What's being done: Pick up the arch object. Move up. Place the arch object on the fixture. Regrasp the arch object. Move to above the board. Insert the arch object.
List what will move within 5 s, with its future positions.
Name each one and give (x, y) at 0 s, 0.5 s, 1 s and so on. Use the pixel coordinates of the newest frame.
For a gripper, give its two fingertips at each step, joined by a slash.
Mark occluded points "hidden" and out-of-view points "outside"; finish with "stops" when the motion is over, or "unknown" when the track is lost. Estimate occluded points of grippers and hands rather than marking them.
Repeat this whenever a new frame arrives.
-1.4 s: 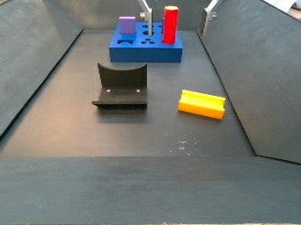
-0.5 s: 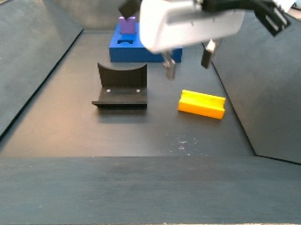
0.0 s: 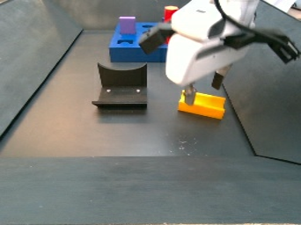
yellow arch block: (202, 104) (203, 104) (205, 105) (207, 105) (207, 104) (208, 97) (212, 80) (217, 60) (220, 41) (205, 44) (180, 52)
gripper: (190, 102)/(213, 88) (190, 111)/(208, 96) (189, 112)/(207, 97) (194, 107)/(202, 100) (195, 107)/(203, 101) (195, 101)/(204, 94) (198, 85)/(207, 79) (202, 64)/(212, 59) (209, 39)/(219, 34) (187, 49)/(202, 46) (165, 57)/(182, 56)

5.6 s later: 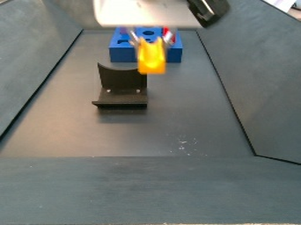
yellow arch block: (151, 56) (124, 23) (119, 23) (120, 22) (122, 53) (122, 79) stops
gripper: (144, 58)/(160, 58) (117, 24)/(135, 25) (111, 21)/(129, 22) (111, 20)/(129, 21) (114, 48)/(130, 47) (115, 75)/(129, 74) (108, 77)/(135, 76) (101, 61)/(136, 60) (97, 35)/(135, 34) (99, 6)/(138, 4) (98, 8)/(137, 4)

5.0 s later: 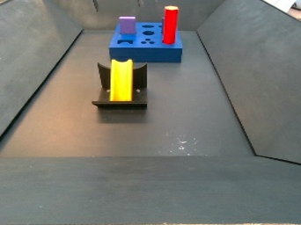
yellow arch block: (121, 81) (121, 81) (121, 81) (121, 81) (121, 81) (121, 81) (121, 81) (121, 81) (122, 80) (123, 74) (124, 52)
gripper: (98, 8)/(137, 4) (98, 10)/(138, 5) (98, 9)/(139, 6) (98, 7)/(140, 6) (97, 5)/(140, 4) (101, 23)/(142, 20) (106, 53)/(143, 49) (108, 73)/(142, 69) (107, 77)/(141, 74) (116, 72)/(132, 70) (116, 50)/(134, 49)

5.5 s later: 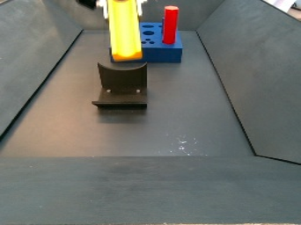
yellow arch block: (125, 30) (127, 2) (135, 0) hidden hidden hidden hidden hidden hidden (126, 10) (125, 14)
gripper: (115, 21)/(136, 19) outside outside outside outside outside outside outside outside outside (115, 10)/(127, 10)

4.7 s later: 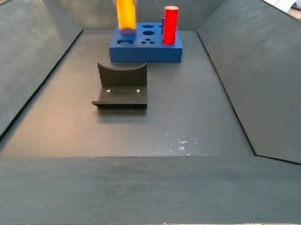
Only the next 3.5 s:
yellow arch block: (126, 10) (124, 16) (122, 21) (121, 25) (123, 26) (123, 39) (123, 38) (123, 37)
gripper: (119, 3)/(132, 3) (113, 12)/(125, 13) (111, 17)/(124, 17) (117, 19)/(129, 19) (116, 22)/(128, 22) (117, 36)/(128, 36) (117, 35)/(128, 35) (117, 33)/(128, 33)

